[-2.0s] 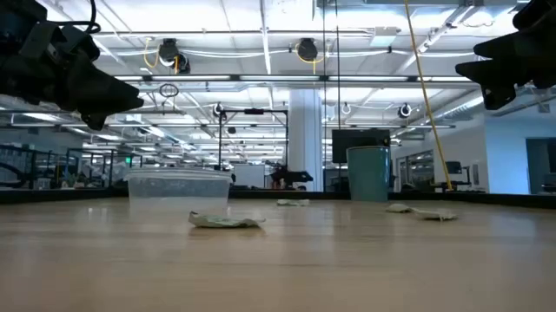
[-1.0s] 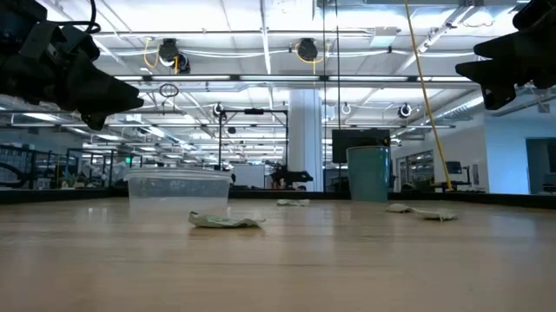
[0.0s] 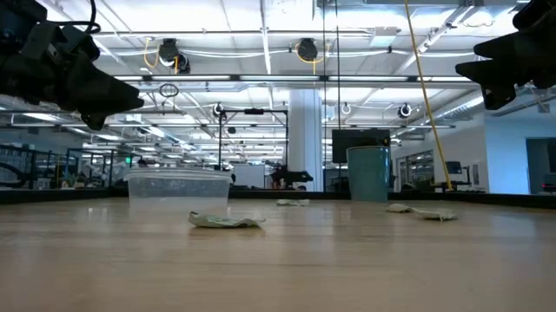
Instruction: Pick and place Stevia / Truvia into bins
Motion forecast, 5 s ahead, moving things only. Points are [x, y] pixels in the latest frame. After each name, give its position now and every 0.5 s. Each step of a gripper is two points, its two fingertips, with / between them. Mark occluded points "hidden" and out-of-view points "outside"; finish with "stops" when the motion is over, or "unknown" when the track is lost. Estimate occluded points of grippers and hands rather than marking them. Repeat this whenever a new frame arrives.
small pale green sweetener packet: [399, 208] [399, 208] [399, 208] [399, 208] [399, 208] [394, 207] [324, 142] [245, 126] [200, 168] [193, 195] [191, 201]
robot's left gripper: [143, 102]/[139, 93] [144, 96]/[139, 86] [147, 57]/[147, 49] [162, 48]/[165, 41] [219, 48]/[225, 44] [226, 63]/[232, 60] [221, 52]/[228, 50] [192, 33]/[201, 30] [187, 54]/[195, 52] [199, 61]/[203, 57] [199, 59]/[204, 54]
robot's right gripper: [476, 71]/[459, 85] [476, 72]/[460, 85] [475, 72]/[459, 82] [425, 76]/[419, 82] [418, 198]/[418, 197] [405, 218]/[407, 214] [345, 158]/[345, 158] [219, 118]/[219, 118] [212, 156]/[214, 154] [270, 141]/[274, 135] [305, 167]/[308, 167]

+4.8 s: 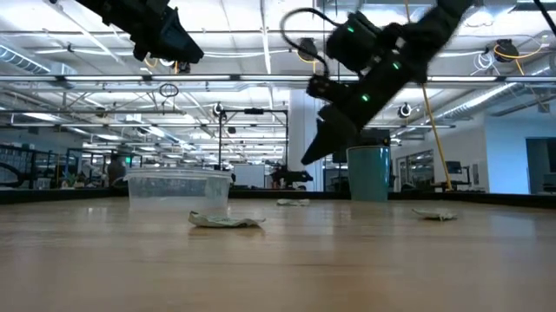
small pale green sweetener packet: [293, 202] [293, 202] [292, 202] [283, 184] [259, 121] [255, 107] [254, 102] [252, 105] [220, 137] [170, 184] [170, 200]
robot's left gripper: [199, 59]/[204, 54] [201, 55]/[206, 50] [201, 55]/[206, 50] [211, 61]/[214, 54] [232, 93]/[235, 88] [245, 97]/[249, 93] [249, 109]/[251, 107] [252, 106]/[252, 105] [179, 146]/[179, 146] [170, 166]/[171, 165] [221, 99]/[222, 97]
robot's right gripper: [302, 161]/[305, 159] [291, 184]/[295, 182] [303, 203]/[307, 201] [293, 183]/[293, 183] [275, 124]/[275, 124] [270, 112]/[270, 112] [270, 105]/[270, 105] [272, 107]/[273, 106] [291, 140]/[297, 130] [297, 154]/[302, 142] [392, 164]/[384, 162]

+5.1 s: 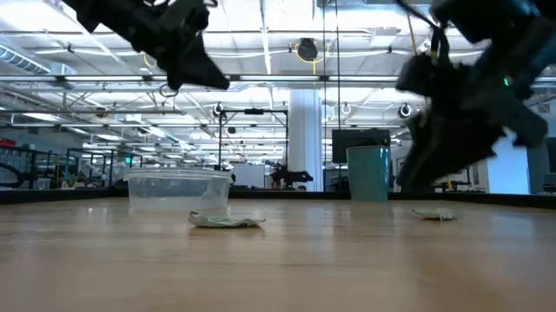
small pale green sweetener packet: [435, 214] [439, 214] [434, 214] [350, 144] [306, 129] [292, 120] [284, 108] [262, 106] [186, 141] [163, 184] [160, 200]
robot's left gripper: [229, 83]/[230, 81] [229, 84]/[230, 81] [228, 85]/[229, 83] [232, 78]/[233, 75] [256, 85]/[258, 78] [270, 109]/[275, 104] [277, 97]/[279, 93] [272, 102]/[272, 102] [181, 136]/[180, 135] [175, 164]/[175, 163] [195, 144]/[194, 139]
robot's right gripper: [407, 190]/[399, 186] [428, 214]/[421, 208] [447, 239]/[444, 237] [345, 137]/[345, 137] [304, 116]/[304, 116] [285, 98]/[285, 98] [281, 89]/[281, 89] [279, 90]/[282, 89] [291, 127]/[296, 121] [299, 146]/[302, 137] [312, 109]/[303, 111]

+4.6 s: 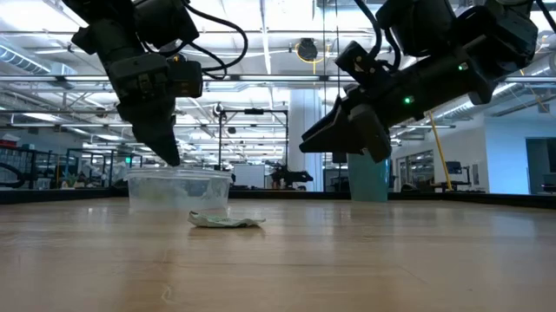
small pale green sweetener packet: [162, 193] [159, 202] stops
small pale green sweetener packet: [225, 221] [225, 221] [226, 218] [227, 213] [240, 214] [249, 213] [249, 212] [248, 211] [253, 190] [259, 172] [266, 198]
robot's left gripper: [177, 164]/[177, 161] [208, 123]/[206, 117] [234, 89]/[235, 85] [232, 91]/[233, 87] [233, 90]/[233, 84] [242, 95]/[243, 89] [242, 96]/[243, 91] [241, 98]/[242, 93] [241, 98]/[242, 92] [246, 91]/[249, 83] [244, 111]/[247, 105]
robot's right gripper: [301, 148]/[303, 139] [313, 96]/[302, 102] [251, 190]/[245, 186] [260, 225]/[256, 222] [280, 169]/[280, 169] [260, 147]/[260, 146] [260, 198]/[264, 193] [263, 224]/[265, 220] [264, 209]/[264, 209] [268, 118]/[268, 118] [264, 92]/[264, 92]

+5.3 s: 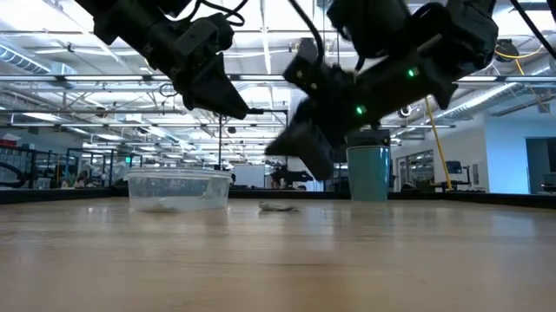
small pale green sweetener packet: [278, 207] [278, 206] [280, 206] [279, 206] [276, 206] [274, 206] [270, 205] [263, 202] [262, 207] [263, 205] [263, 190]
robot's right gripper: [267, 154]/[269, 151] [286, 203]/[289, 195] [298, 213]/[299, 210] [277, 176]/[277, 176] [285, 199]/[286, 196] [287, 208]/[290, 200] [286, 208]/[287, 207] [272, 165]/[272, 165] [279, 184]/[280, 182] [279, 213]/[281, 208] [277, 202]/[277, 201]

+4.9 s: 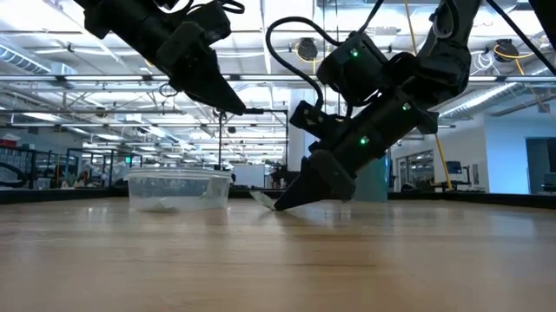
small pale green sweetener packet: [265, 201] [255, 147] [215, 138] [196, 165] [193, 198] stops
robot's left gripper: [244, 111]/[244, 108] [240, 115]/[240, 112] [237, 78]/[242, 79] [221, 45]/[227, 42] [216, 48]/[220, 46] [77, 87]/[68, 71] outside outside outside outside outside
robot's right gripper: [279, 208]/[280, 208] [266, 150]/[266, 150] [229, 119]/[229, 119] [200, 165]/[200, 165] [200, 155]/[206, 155] [214, 108]/[217, 110] [234, 130]/[236, 130] [218, 102]/[220, 102] stops

